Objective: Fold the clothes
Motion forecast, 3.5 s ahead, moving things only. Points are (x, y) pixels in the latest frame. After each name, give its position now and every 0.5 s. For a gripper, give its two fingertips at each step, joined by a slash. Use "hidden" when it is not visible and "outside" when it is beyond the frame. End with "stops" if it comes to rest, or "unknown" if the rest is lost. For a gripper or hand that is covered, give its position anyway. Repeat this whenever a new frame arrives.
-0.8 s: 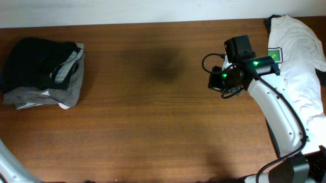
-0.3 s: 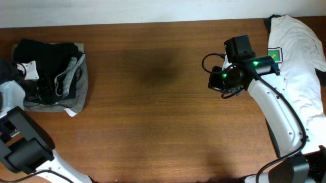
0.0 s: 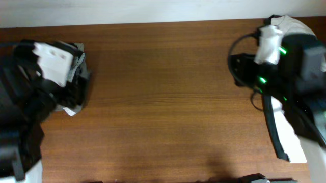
robot's left gripper: (56, 56)/(82, 65) (73, 79)/(105, 93) (73, 79)/(104, 94) (73, 79)/(104, 94) (69, 82)/(104, 95) (87, 109)/(118, 117) (95, 113)/(122, 121) (95, 113)/(122, 121)
robot's right gripper: (229, 58)/(233, 58) (234, 77)/(268, 70) (235, 119)/(264, 116) (226, 118)/(252, 115) stops

